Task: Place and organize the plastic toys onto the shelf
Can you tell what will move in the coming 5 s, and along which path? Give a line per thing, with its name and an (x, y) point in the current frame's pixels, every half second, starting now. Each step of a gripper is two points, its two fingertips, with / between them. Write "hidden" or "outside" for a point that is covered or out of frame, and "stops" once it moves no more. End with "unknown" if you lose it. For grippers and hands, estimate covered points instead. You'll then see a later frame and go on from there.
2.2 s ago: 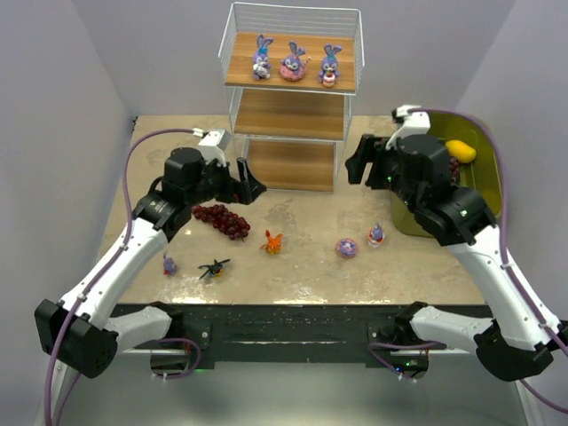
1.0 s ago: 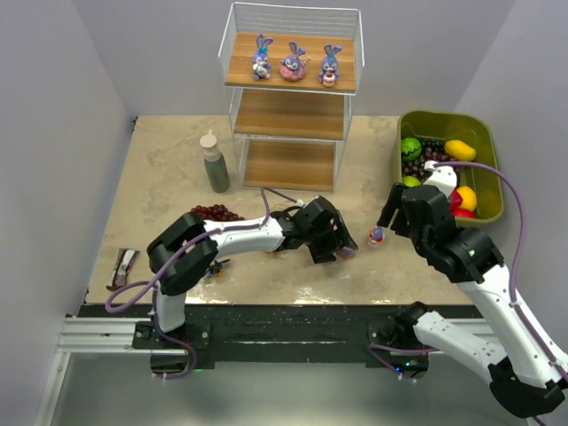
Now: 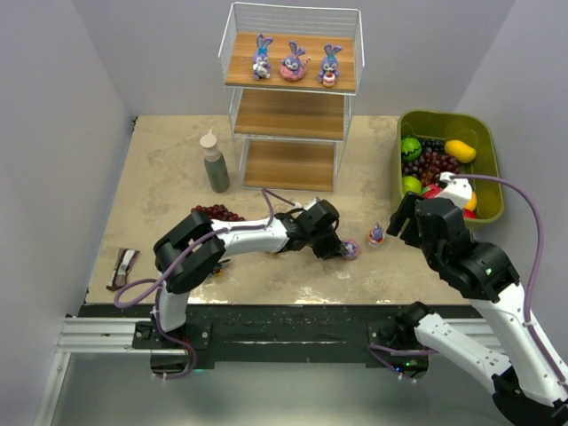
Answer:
purple bunny on pink donut: (350, 249) (330, 251) (310, 252) (301, 257) (299, 258) (298, 259) (297, 260) (296, 260) (295, 259) (293, 257) (292, 248)
robot's left gripper: (343, 253)/(346, 252) (328, 247)/(331, 247) (298, 240)/(301, 243) (286, 251)/(287, 255) (285, 253)/(286, 257) (284, 254)/(285, 258) (284, 254)/(285, 258) (283, 256)/(284, 260) (280, 250)/(284, 260) (270, 232)/(283, 256) (269, 210)/(285, 239)
robot's right gripper: (393, 216)/(421, 224) (353, 219)/(379, 214) (327, 238)/(340, 213) (299, 256)/(304, 225) (285, 262)/(291, 229) (284, 274)/(289, 241) (287, 274)/(295, 244) (287, 268)/(294, 245) (287, 267)/(295, 245) (286, 264)/(296, 242) (283, 259)/(296, 239)

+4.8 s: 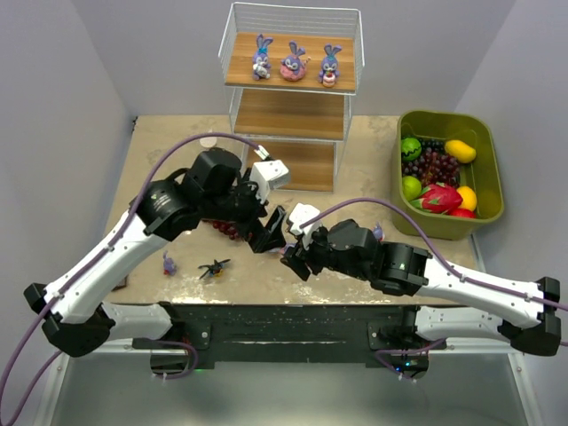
purple bunny on pink donut: (293, 252) (291, 241) (295, 168) (288, 138) (287, 128) (279, 130) (269, 136) (268, 132) (266, 118) (254, 119) (254, 110)
robot's left gripper: (267, 215)/(284, 243) (252, 192)/(277, 217) (194, 183)/(230, 186) (191, 196)/(225, 193) (188, 212)/(220, 209) (185, 212)/(217, 210) stops
robot's right gripper: (282, 258)/(294, 238) (286, 247)/(302, 230) (289, 176)/(311, 171) (280, 139)/(302, 140) (281, 129)/(301, 134) (271, 131)/(291, 136) (263, 133)/(282, 137) (262, 130)/(282, 133) (258, 115)/(278, 119) (247, 115)/(267, 118) (247, 106)/(267, 110)

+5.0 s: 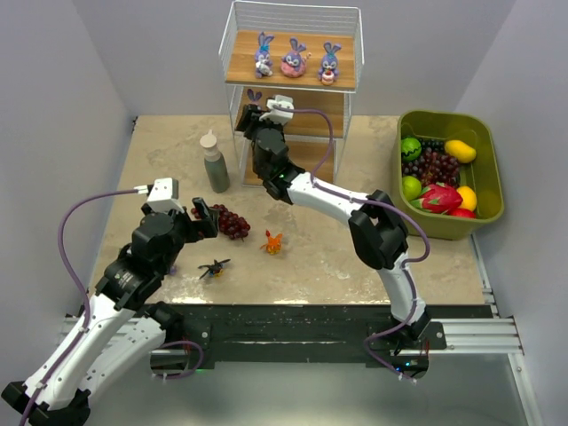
robot's left gripper: (183, 213)/(216, 210) (182, 213)/(215, 211) (182, 213)/(215, 211) (182, 213)/(214, 210) (182, 214)/(214, 211) (182, 214)/(214, 211) (182, 214)/(214, 211) (181, 214)/(214, 211) (179, 215)/(212, 212) (193, 223)/(224, 224) (198, 225)/(228, 228)
robot's right gripper: (247, 106)/(266, 110) (246, 103)/(265, 108) (248, 104)/(267, 108) (247, 104)/(267, 108) (246, 102)/(269, 108) (247, 103)/(272, 108) (253, 101)/(279, 106) (258, 106)/(280, 109) (290, 123)/(316, 126) (336, 197)/(363, 203) (365, 224)/(389, 236)

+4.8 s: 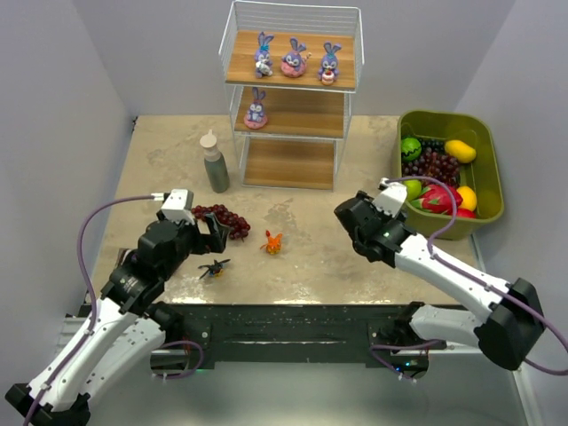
purple bunny in orange cup: hidden hidden hidden (325, 223) (313, 230) (306, 232) hidden hidden hidden hidden hidden
robot's left gripper: (197, 225)/(228, 227) (198, 225)/(228, 228) (197, 225)/(228, 228) (189, 223)/(221, 224) (173, 206)/(206, 206) (179, 208)/(212, 207) (178, 209)/(210, 208) (176, 209)/(209, 208) (192, 222)/(222, 222) stops
robot's right gripper: (359, 213)/(385, 225) (370, 222)/(390, 233) (377, 224)/(378, 224) (348, 210)/(350, 210) (312, 213)/(313, 212) (305, 217)/(306, 216) (304, 223)/(314, 213) (300, 218)/(325, 202) (297, 240)/(327, 238) (293, 247)/(320, 252) (299, 234)/(322, 242)

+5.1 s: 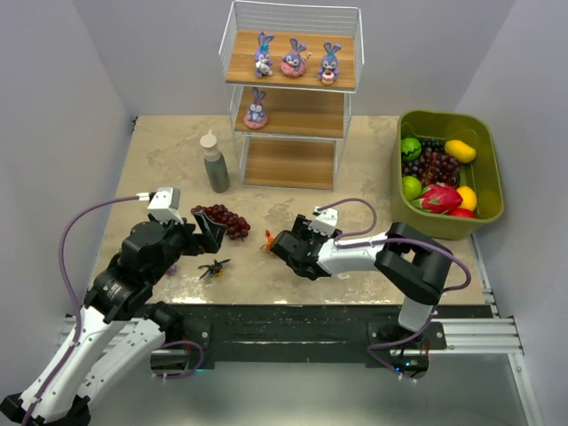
robot's right gripper: (303, 228)/(326, 236) (302, 226)/(322, 232) (304, 223)/(319, 229) (288, 192)/(306, 194) (273, 126)/(292, 127) (268, 130)/(286, 130) (271, 128)/(289, 129) (277, 124)/(295, 125) (279, 120)/(297, 122) (280, 116)/(298, 118) (279, 114)/(299, 117)

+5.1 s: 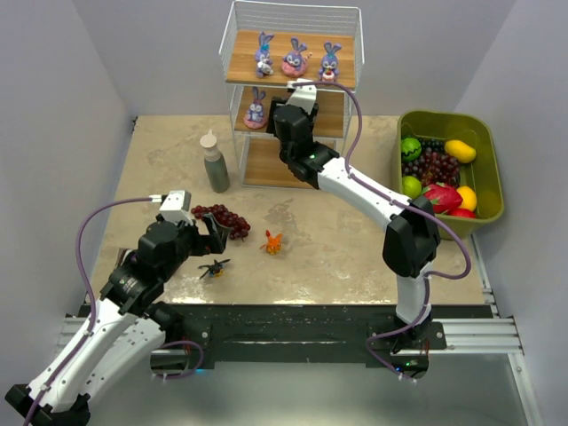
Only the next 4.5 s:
small purple bunny figure: hidden hidden hidden (169, 264) (169, 264) hidden (169, 264) hidden hidden (311, 231)
robot's left gripper: (198, 228)/(228, 229) (198, 228)/(228, 229) (196, 228)/(227, 228) (185, 230)/(216, 225) (154, 248)/(184, 230) (154, 261)/(176, 246) (162, 265)/(170, 259) (169, 260)/(169, 259) (212, 218)/(212, 218) (297, 219)/(297, 220)
robot's right gripper: (278, 113)/(300, 116) (276, 116)/(302, 119) (280, 123)/(309, 125) (288, 144)/(317, 141) (289, 191)/(312, 185) (294, 223)/(314, 217) (296, 223)/(316, 217) (298, 222)/(319, 216) (306, 222)/(328, 218) (327, 226)/(351, 222)

